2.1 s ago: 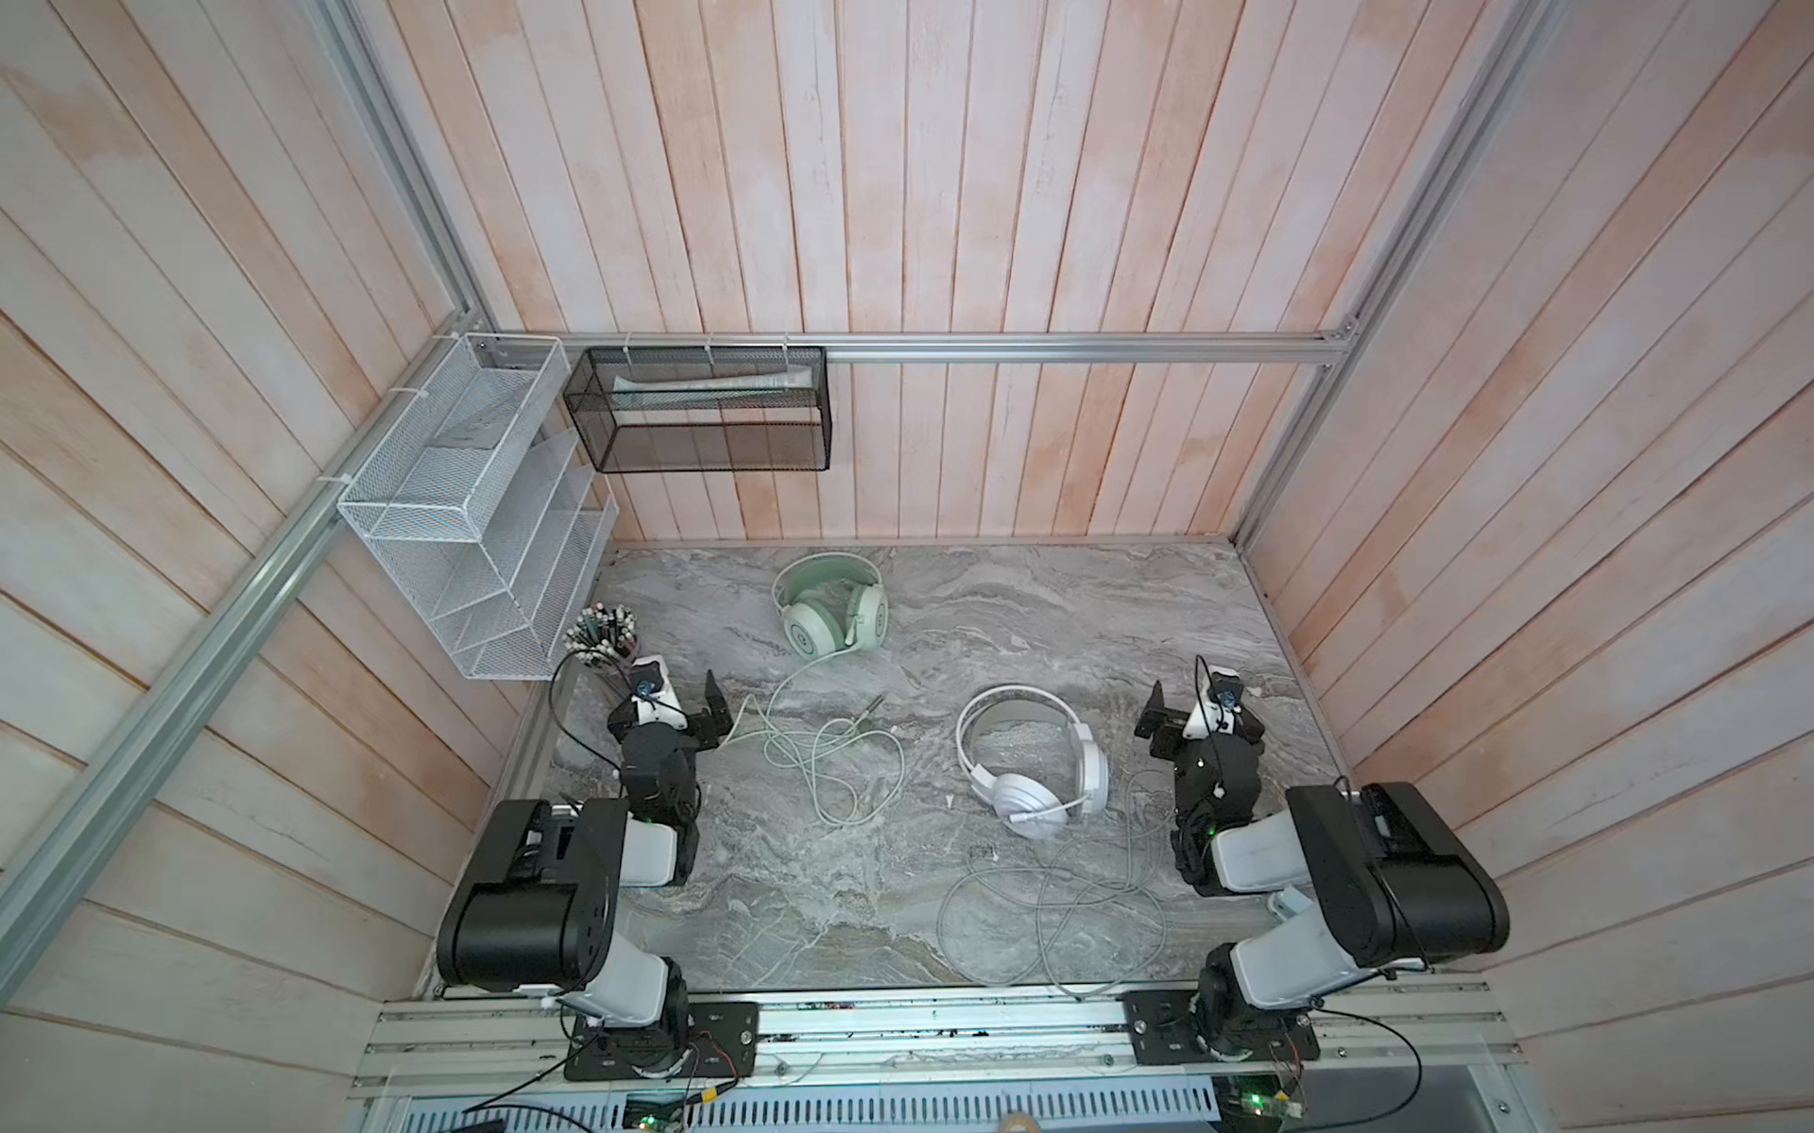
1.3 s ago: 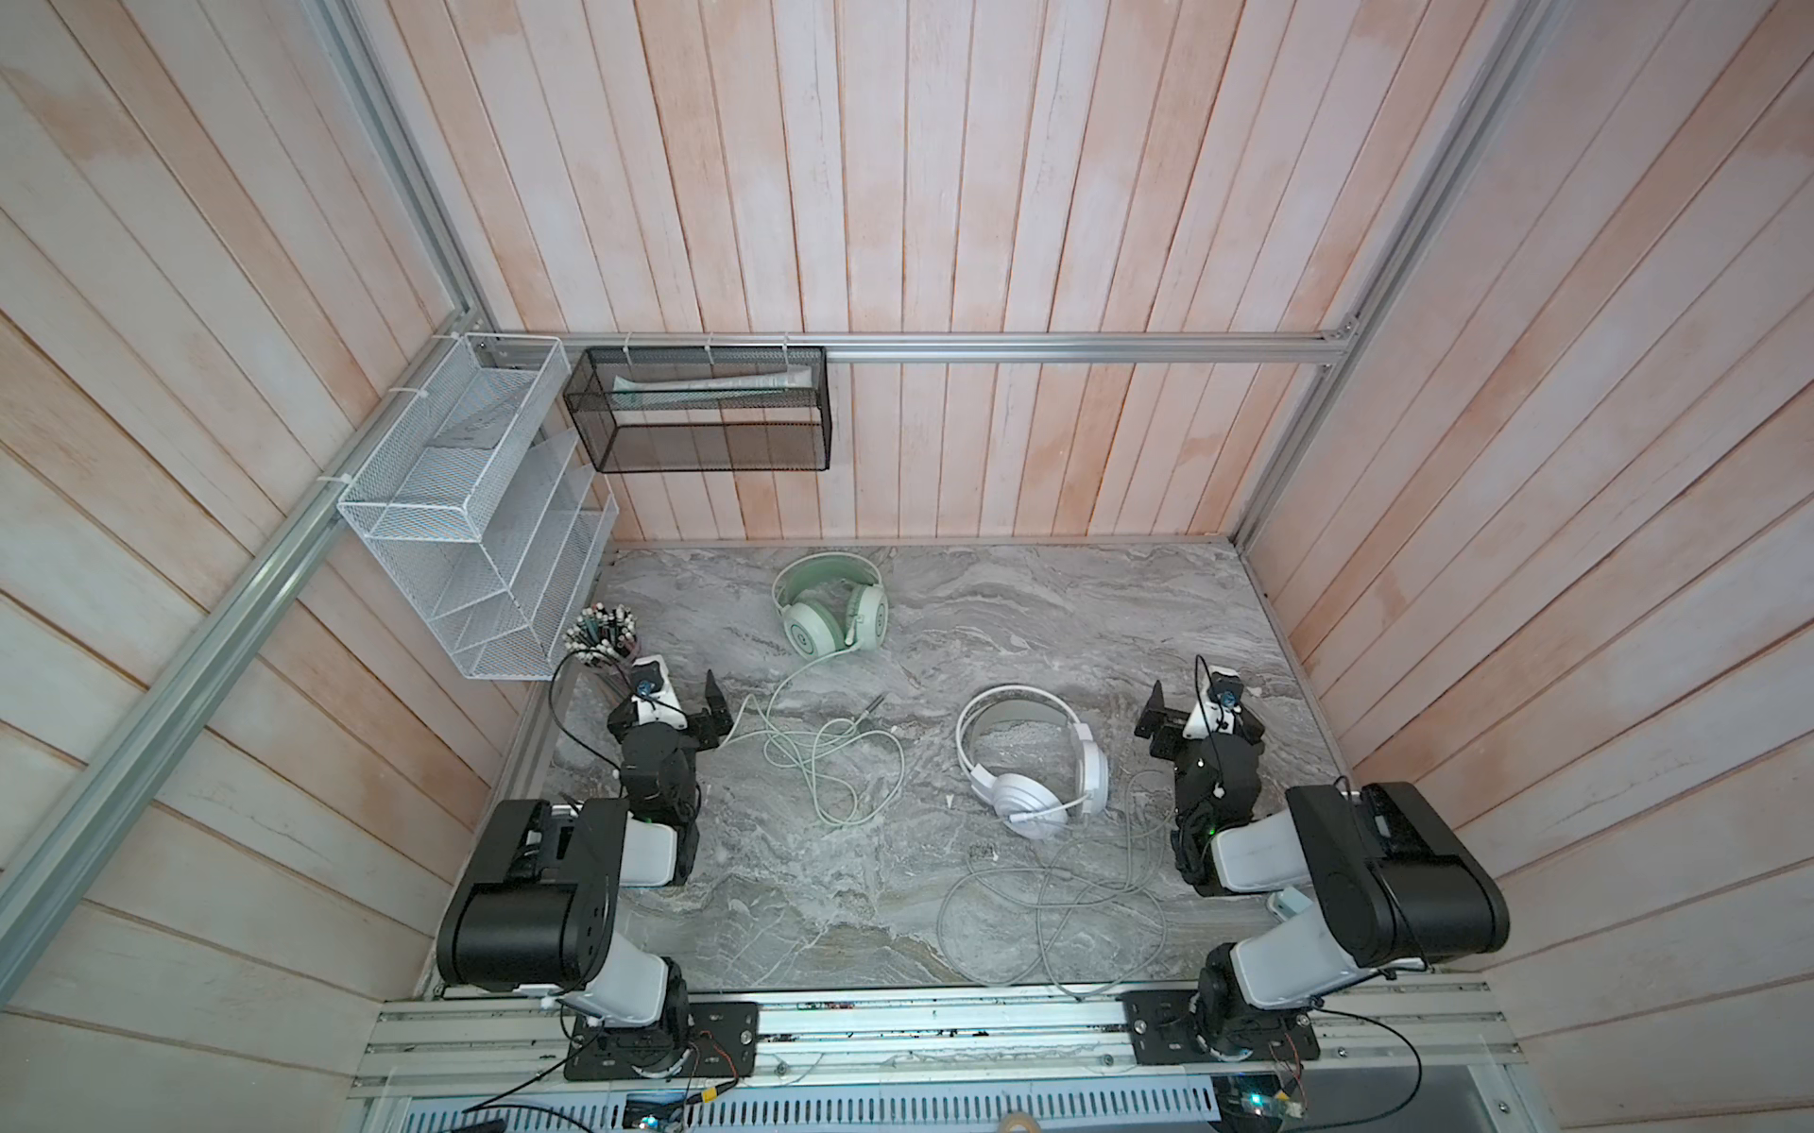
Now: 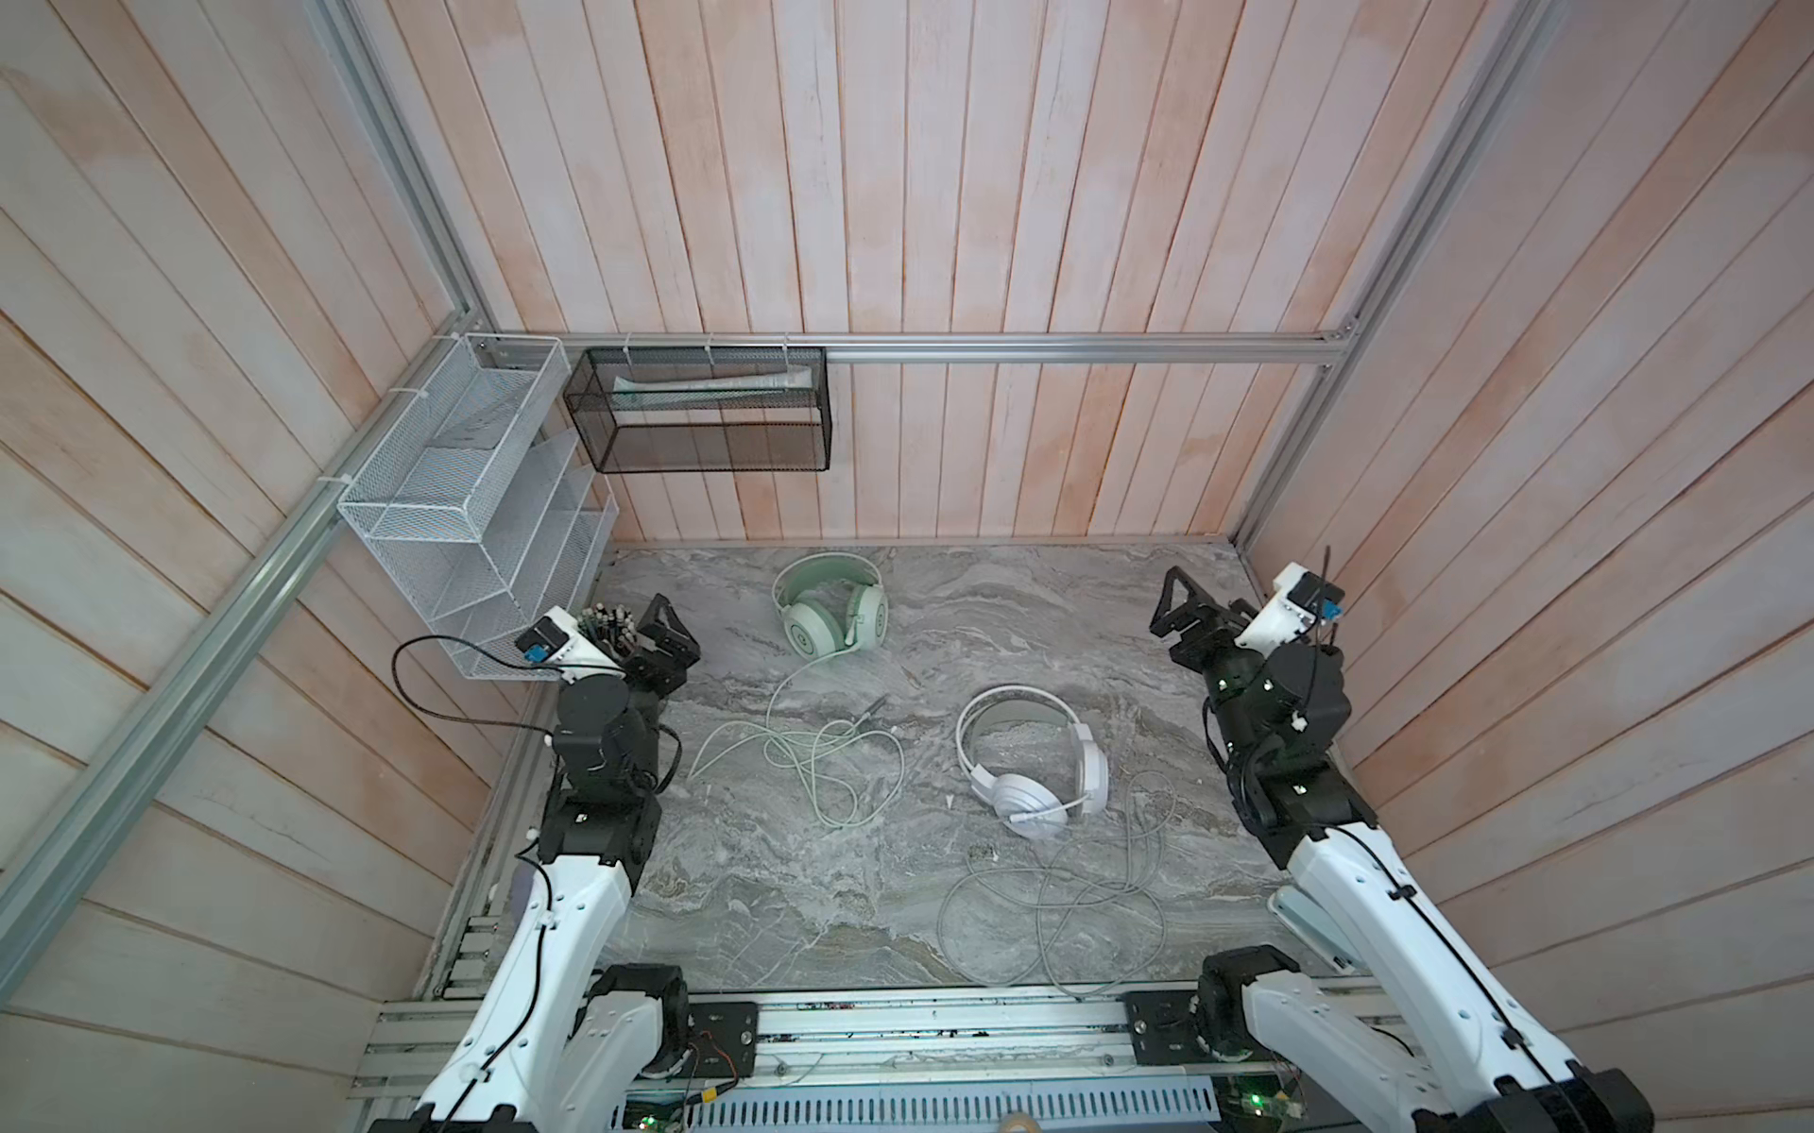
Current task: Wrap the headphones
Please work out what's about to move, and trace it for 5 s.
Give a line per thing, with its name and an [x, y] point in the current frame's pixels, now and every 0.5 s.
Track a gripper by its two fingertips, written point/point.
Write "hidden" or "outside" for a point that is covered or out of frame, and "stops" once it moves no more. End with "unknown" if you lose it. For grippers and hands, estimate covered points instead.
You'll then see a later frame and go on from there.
mint green wired headphones: [830, 606] [830, 606] [830, 606] [830, 606] [830, 606] [828, 611] [825, 651] [845, 722] [859, 734] stops
left gripper: [598, 603]/[663, 595] [697, 563]/[730, 563] [758, 551]/[781, 574] [774, 561]/[789, 585] [776, 577]/[793, 591] [777, 594]/[794, 599] [771, 634]/[788, 632] [782, 708]/[799, 702] [799, 697]/[816, 688] [813, 690]/[832, 682] [824, 686]/[843, 678]
right gripper: [1173, 566]/[1242, 600] [1101, 638]/[1108, 692] [1058, 678]/[1073, 733] [1052, 696]/[1070, 756] [1056, 706]/[1078, 768] [1060, 713]/[1082, 775] [1066, 717]/[1088, 782] [1060, 736]/[1088, 802] [1069, 742]/[1100, 810] [1069, 752]/[1098, 818] [1068, 759]/[1097, 824]

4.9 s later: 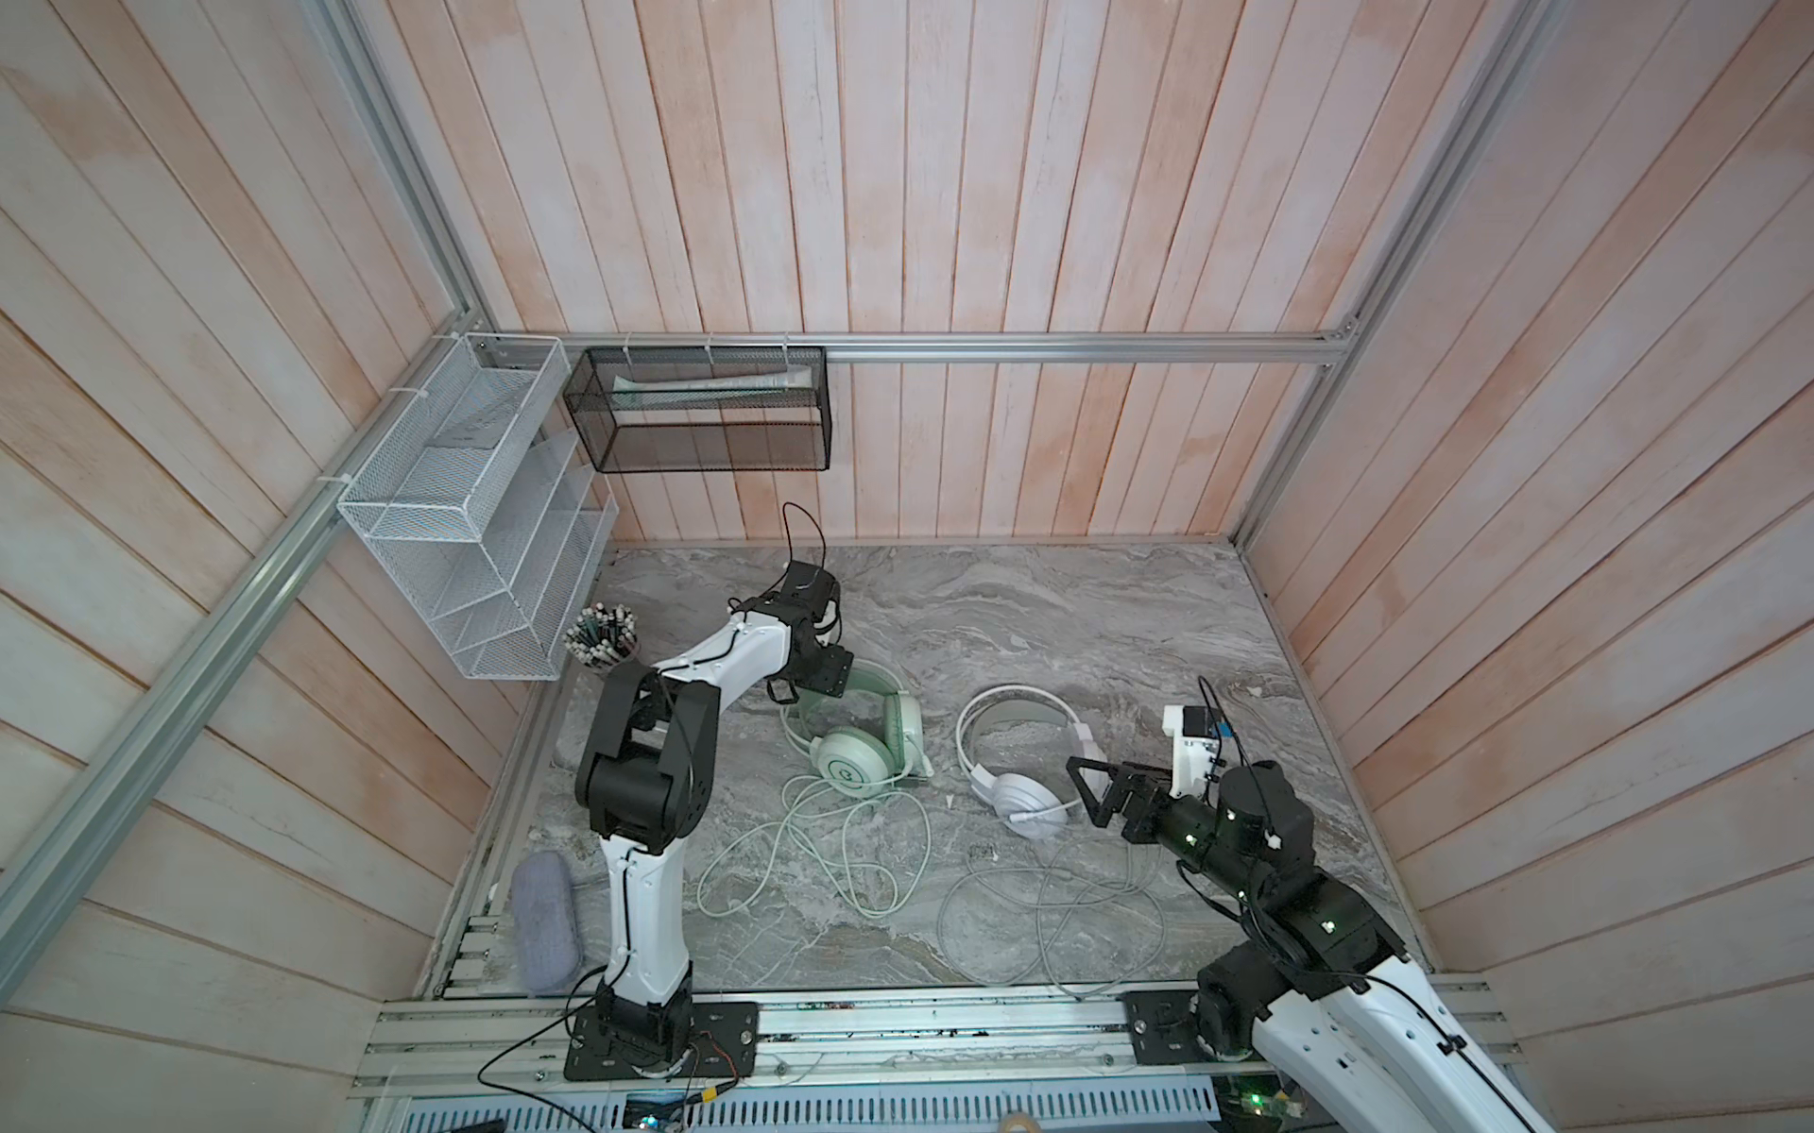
mint green wired headphones: [859, 731] [859, 731] [853, 736] [850, 739] [842, 672] [834, 604] [827, 539] [823, 488] [822, 484] [820, 495] [814, 498]
left gripper: [825, 685]/[845, 677] [819, 688]/[839, 680] [777, 719]/[794, 708] [771, 734]/[788, 717] [754, 688]/[767, 661] [736, 643]/[745, 605] [720, 598]/[727, 552] [708, 557]/[718, 510] [707, 552]/[719, 512] [706, 560]/[715, 526] [697, 561]/[705, 529]
right gripper: [1069, 759]/[1097, 824] [1066, 759]/[1097, 824] [1063, 759]/[1094, 824] [1063, 759]/[1094, 824] [1049, 751]/[1087, 816] [1035, 743]/[1080, 808] [1005, 738]/[1054, 790] [913, 743]/[951, 729] [850, 760]/[884, 720] [839, 767]/[871, 737] [846, 763]/[863, 751]

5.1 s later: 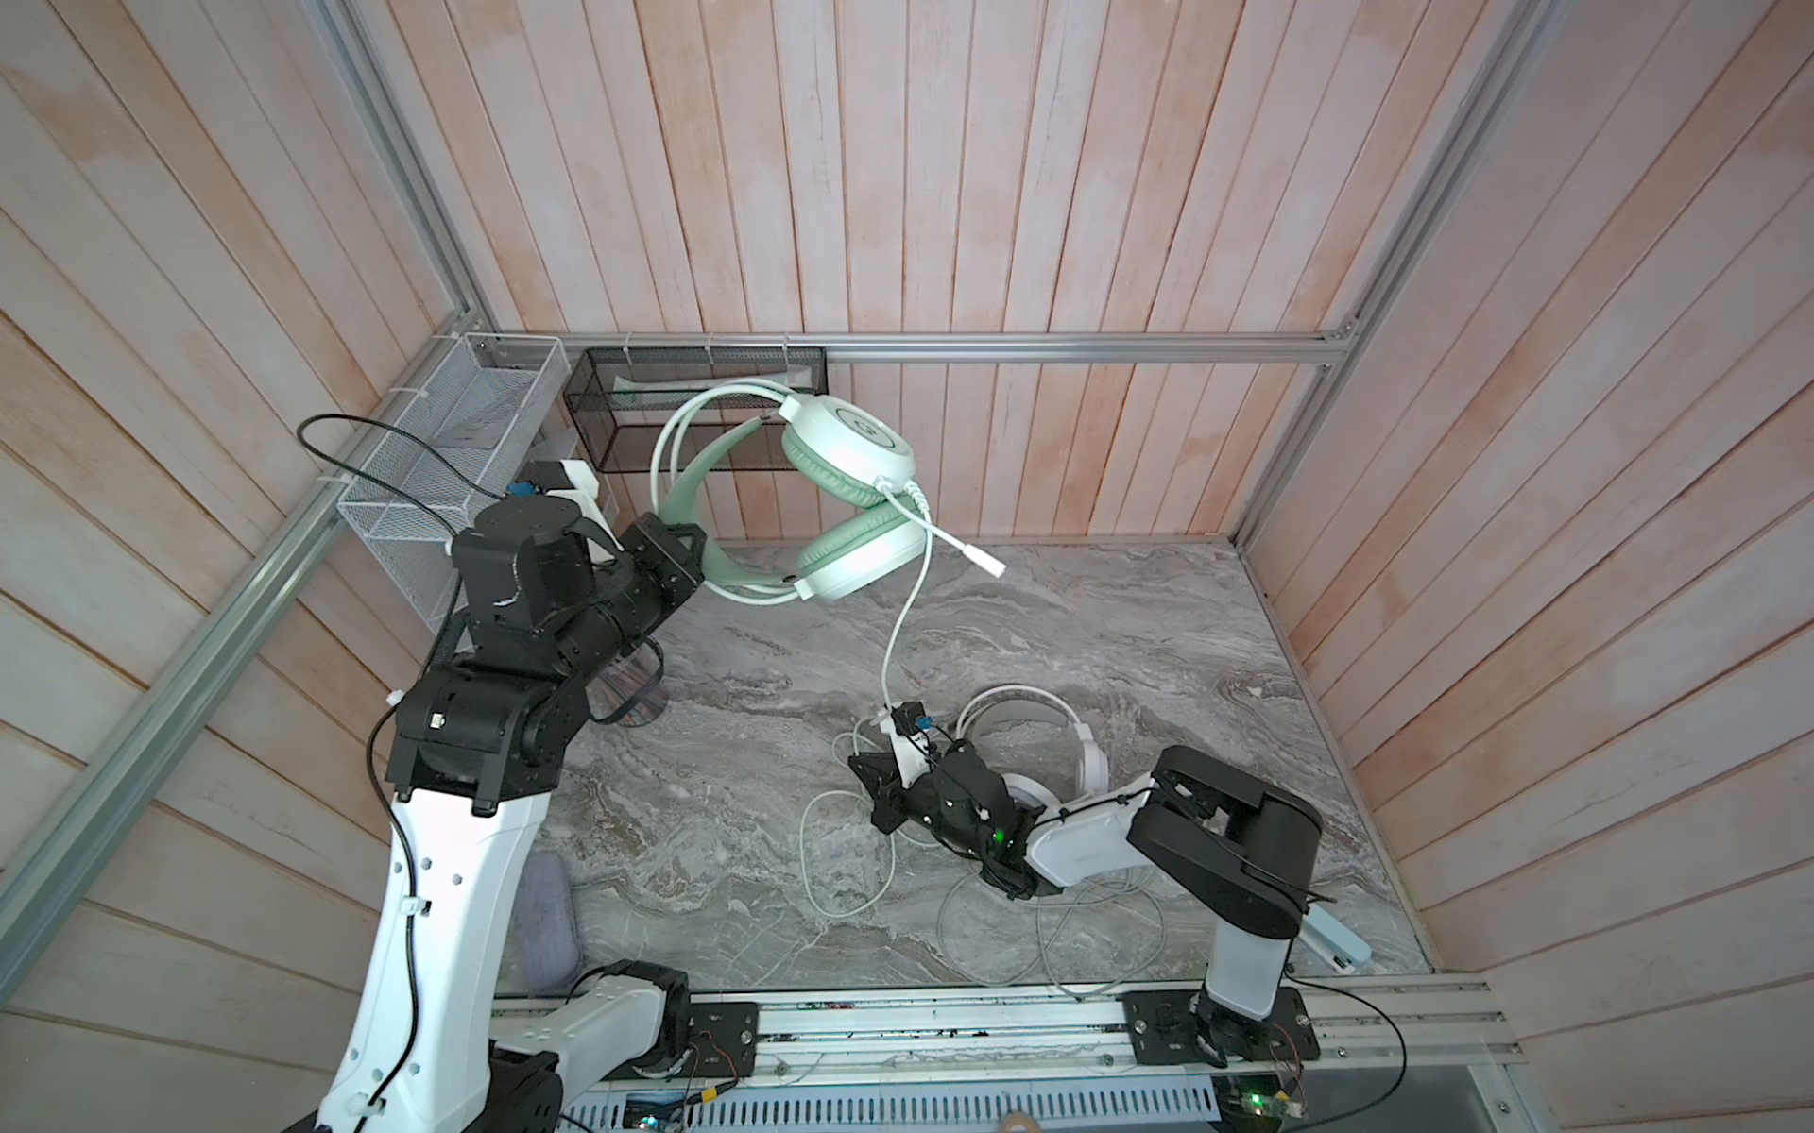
mint green wired headphones: [813, 499] [802, 595] [813, 666] [836, 713] [857, 751] [870, 762] [873, 717] [833, 589] [845, 564] [858, 552] [865, 551]
left gripper: [694, 561]/[703, 530] [714, 649]/[717, 620] [737, 705]/[726, 666] [747, 725]/[734, 680] [762, 749]/[758, 703] [765, 751]/[774, 705] [748, 725]/[760, 668] [700, 637]/[706, 581] [717, 615]/[723, 569] [731, 601]/[736, 558] [740, 601]/[745, 561]
right gripper: [848, 762]/[862, 753] [862, 824]/[870, 819] [944, 736]/[952, 731] [951, 582]/[959, 580] [940, 486]/[946, 493] [910, 538]/[918, 541] [901, 581]/[910, 583] [941, 640]/[949, 646] [972, 634]/[986, 666] [953, 696]/[977, 679] [944, 732]/[971, 694]

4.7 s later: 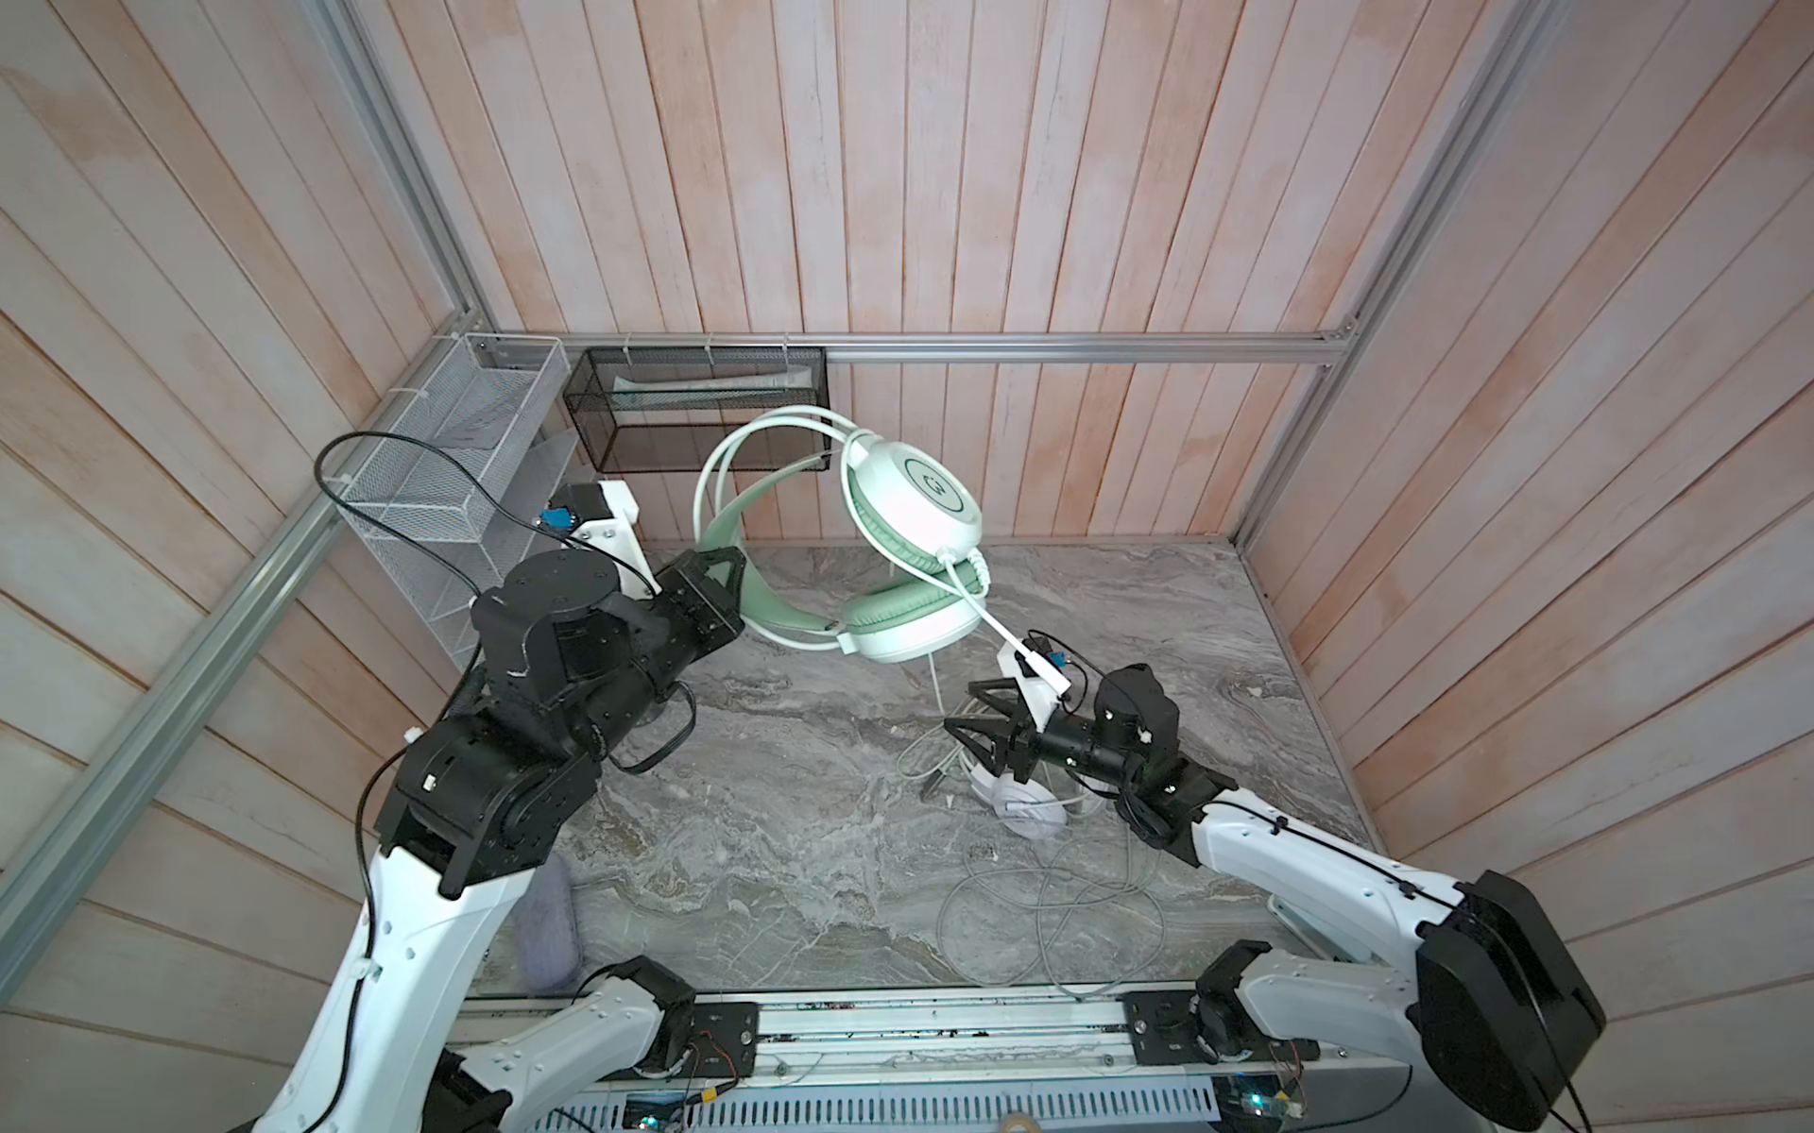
mint green wired headphones: [865, 547] [865, 554] [863, 558] [864, 558] [857, 552] [838, 527] [830, 625] [813, 674] [801, 683] [830, 703] [852, 711]
left gripper: [737, 595]/[743, 552] [742, 606]/[746, 569] [745, 612]/[748, 578] [749, 612]/[752, 578] [744, 606]/[746, 574] [734, 592]/[729, 561] [760, 649]/[757, 620] [753, 687]/[745, 657] [739, 716]/[726, 683] [748, 730]/[734, 690] [760, 731]/[751, 686]
right gripper: [944, 725]/[972, 685] [944, 738]/[970, 702] [937, 748]/[961, 716] [919, 743]/[942, 714] [911, 739]/[924, 724] [821, 770]/[829, 771] [799, 758]/[808, 756] [833, 741]/[842, 735] [881, 737]/[889, 732] [917, 659]/[926, 657] [923, 611]/[932, 609]

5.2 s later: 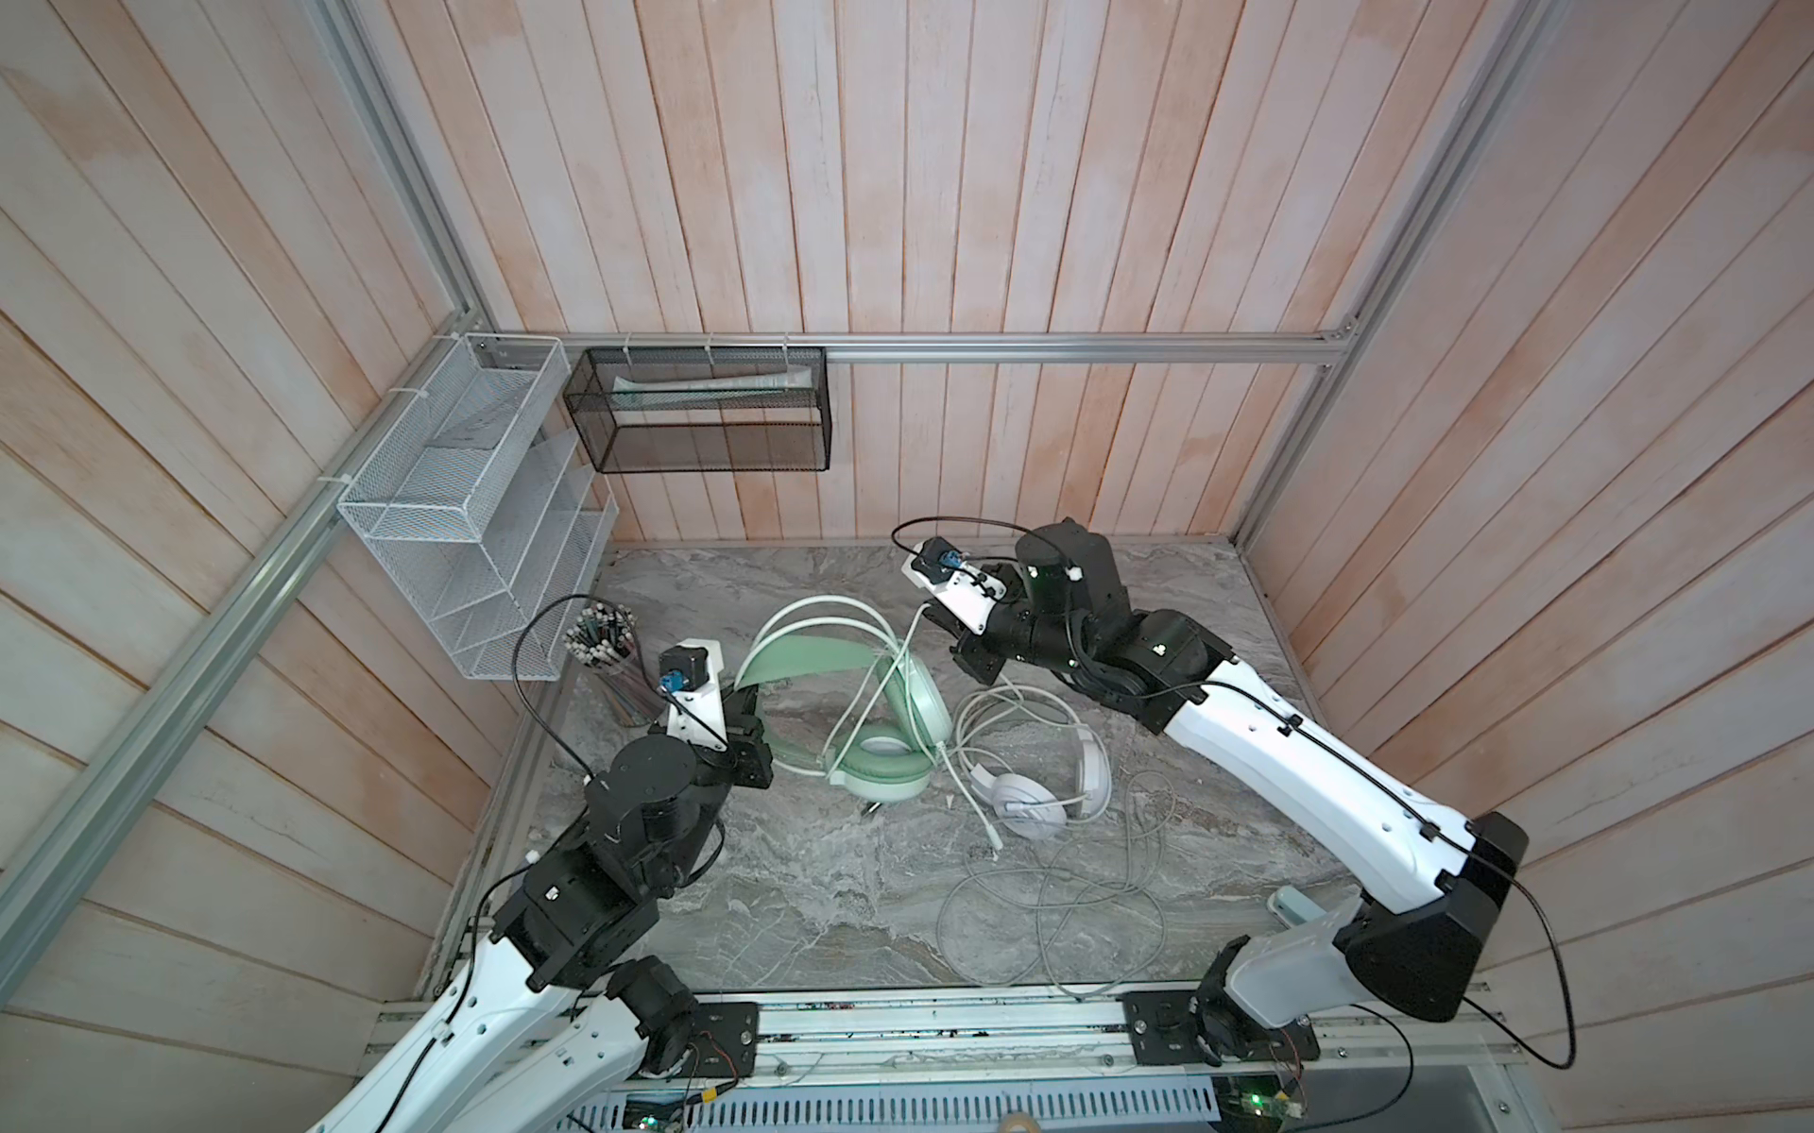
mint green wired headphones: [856, 711] [901, 753] [907, 705] [894, 659] [881, 613] [856, 612] [828, 622] [825, 670] [839, 742] [812, 712] [785, 683]
left gripper: [762, 731]/[757, 685] [782, 725]/[797, 677] [779, 700]/[794, 649] [768, 671]/[779, 623] [756, 643]/[765, 597] [753, 652]/[757, 612] [752, 670]/[751, 636] [761, 704]/[755, 672] [777, 748]/[765, 717] [748, 738]/[736, 705] [720, 728]/[706, 694]
right gripper: [921, 606]/[930, 603] [955, 586]/[975, 561] [992, 680]/[1006, 646] [952, 745]/[965, 723] [912, 811]/[924, 800] [857, 839]/[867, 831] [798, 857]/[807, 851] [829, 827]/[838, 821] [921, 765]/[930, 759] [917, 775]/[925, 769] [913, 785]/[921, 779]

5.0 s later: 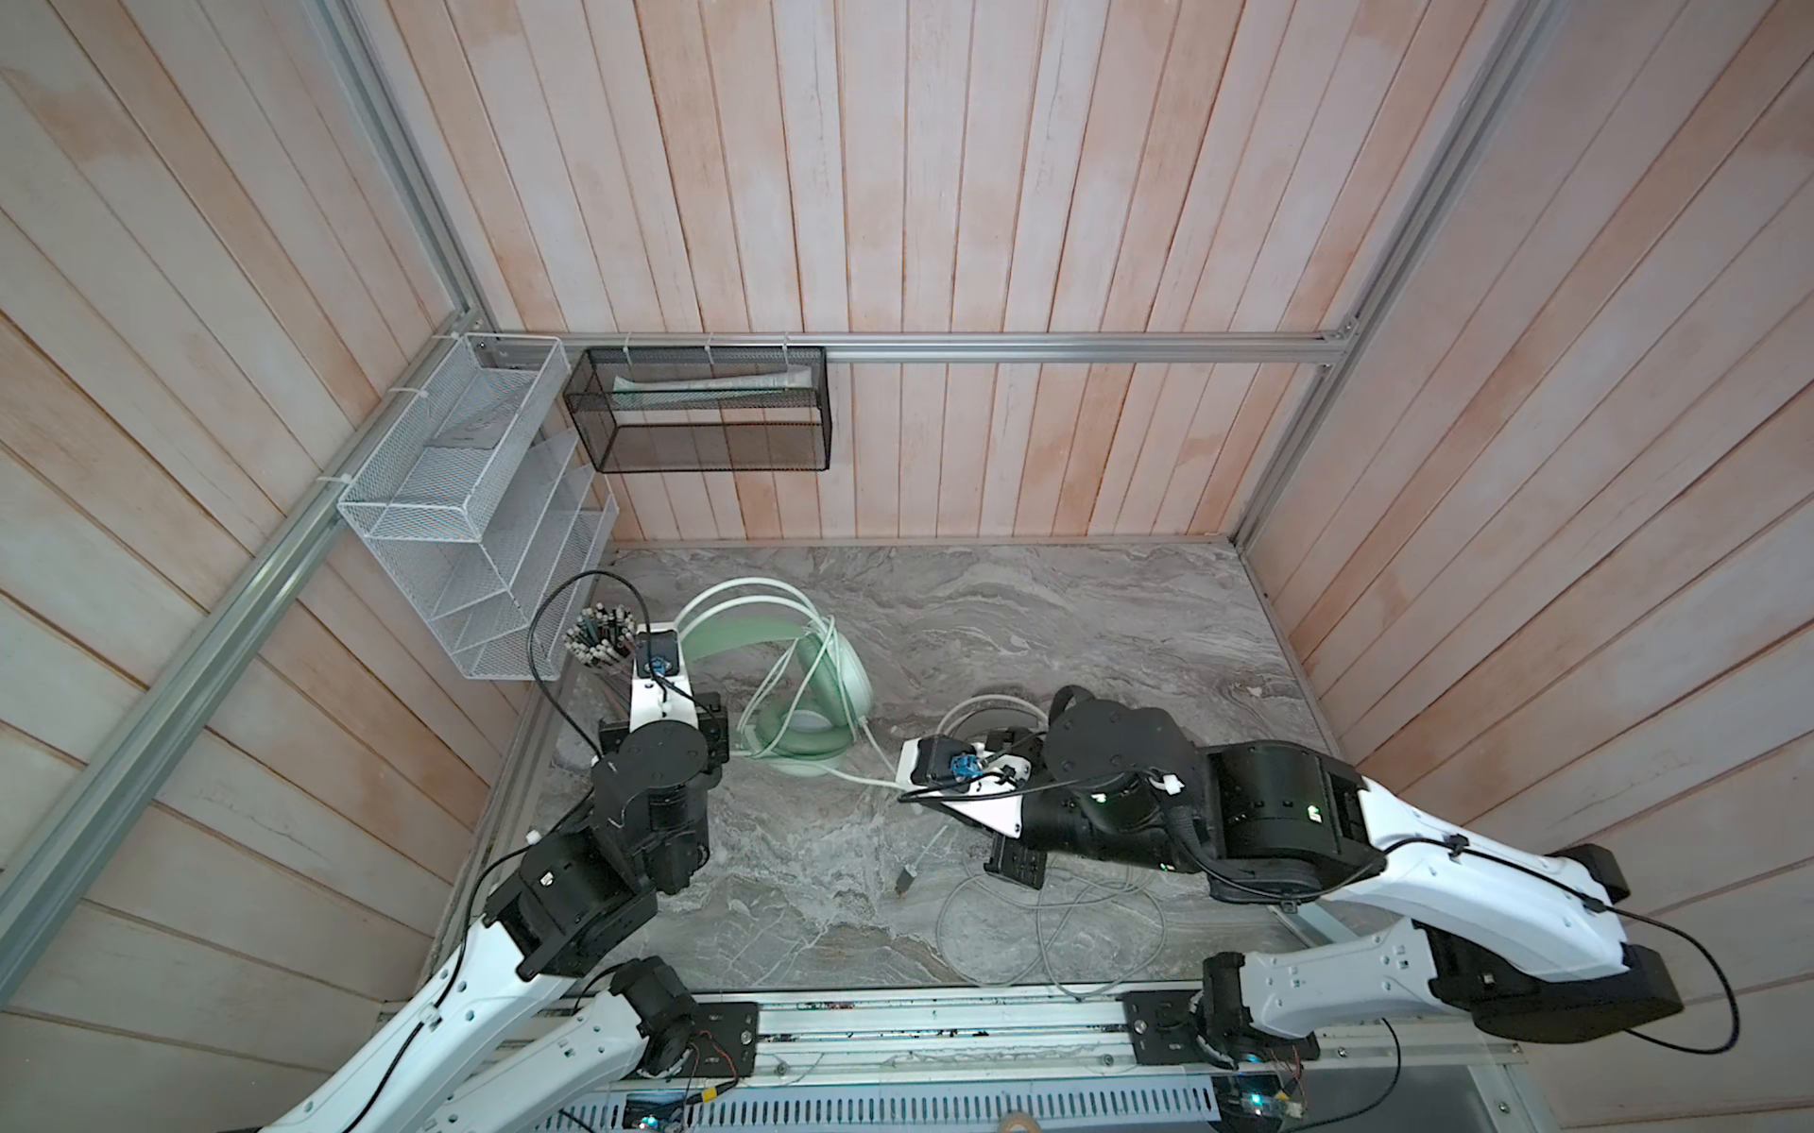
mint green wired headphones: [785, 683] [837, 727] [845, 718] [873, 714] [879, 677] [879, 632] [848, 572] [817, 505] [835, 580] [871, 688] [898, 756]
left gripper: [720, 728]/[706, 694] [751, 742]/[739, 699] [741, 734]/[735, 687] [758, 729]/[762, 681] [755, 700]/[762, 648] [745, 666]/[754, 609] [718, 621]/[716, 568] [695, 567]/[684, 520] [725, 628]/[719, 587] [770, 695]/[775, 656] [791, 734]/[805, 697]
right gripper: [913, 785]/[921, 779] [929, 641]/[938, 637] [948, 604]/[957, 601] [933, 601]/[942, 593] [938, 663]/[948, 654] [949, 742]/[961, 731] [929, 709]/[940, 701] [871, 777]/[879, 769] [929, 698]/[938, 692] [981, 632]/[989, 626] [998, 589]/[1006, 583]

